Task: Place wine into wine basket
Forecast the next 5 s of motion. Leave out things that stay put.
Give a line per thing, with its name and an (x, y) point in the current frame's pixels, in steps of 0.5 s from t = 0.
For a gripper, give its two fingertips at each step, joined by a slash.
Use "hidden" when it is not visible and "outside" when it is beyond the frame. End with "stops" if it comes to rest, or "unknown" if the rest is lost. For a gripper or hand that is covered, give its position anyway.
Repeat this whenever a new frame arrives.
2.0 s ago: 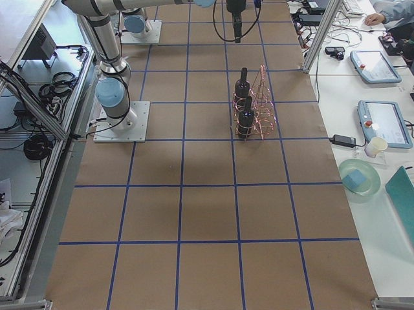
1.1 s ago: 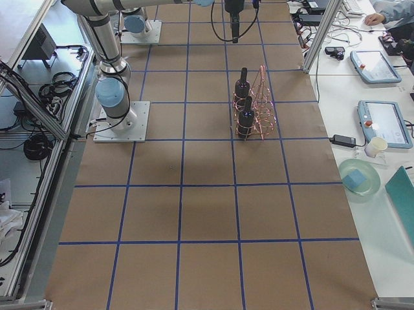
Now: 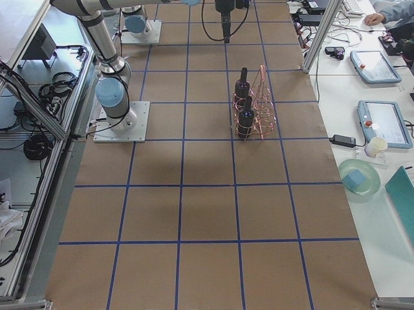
robot's right gripper: (226, 30)/(227, 43) (226, 36)/(226, 49) (227, 34)/(227, 47) (226, 30)/(226, 44) (227, 26)/(227, 40) (229, 25)/(230, 39) (223, 33)/(224, 47) (220, 34)/(221, 47) (221, 40)/(222, 53) (223, 38)/(225, 51) (227, 39)/(228, 51)

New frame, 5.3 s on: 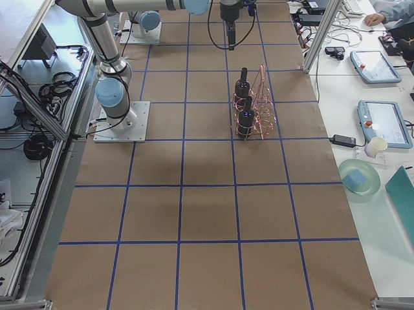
dark wine bottle: hidden hidden hidden hidden (226, 18) (223, 21) (218, 26) (213, 32) (210, 32) stops
robot's left gripper: outside outside outside outside outside (225, 2)/(227, 5) (219, 10)/(220, 12) (216, 13)/(217, 16) (216, 14)/(217, 17) (215, 8)/(219, 16) outside

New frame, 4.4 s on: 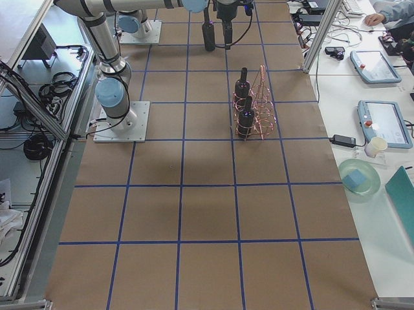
robot's left gripper: (215, 12)/(218, 18) outside/(224, 3) outside outside outside outside outside stops
robot's right gripper: (226, 36)/(228, 49) (225, 37)/(227, 50) (223, 27)/(222, 40) (223, 15)/(218, 26) (221, 8)/(214, 18) (215, 6)/(208, 16) (211, 7)/(207, 17) (212, 11)/(209, 18) stops

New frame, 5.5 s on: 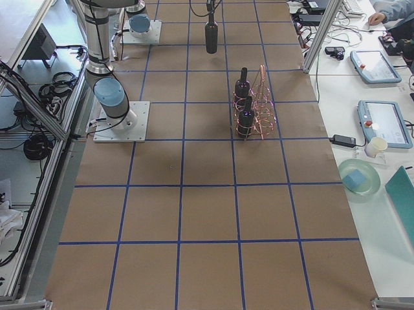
dark wine bottle: (212, 35) (216, 44) (220, 53) (225, 62) (231, 70) (238, 77) (245, 84) (246, 88) (246, 91) (246, 94) (246, 98)
robot's right gripper: (212, 14)/(211, 18) (213, 22)/(212, 25) (220, 28)/(219, 31) (227, 35)/(227, 39) (232, 43)/(233, 47) (243, 52)/(244, 56) (247, 59)/(249, 64) (249, 65)/(250, 69) (249, 66)/(251, 71) (249, 69)/(251, 74) (249, 76)/(251, 81)

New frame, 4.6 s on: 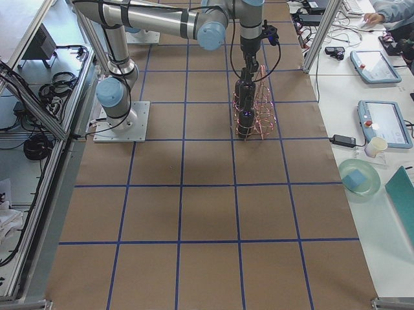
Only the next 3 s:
dark wine bottle: (246, 95) (246, 99) (244, 103) stops
robot's right gripper: (249, 71)/(251, 76) (249, 76)/(251, 81) (251, 72)/(256, 83) (250, 65)/(256, 78) (234, 45)/(239, 59) (228, 32)/(229, 45) (227, 32)/(228, 44)

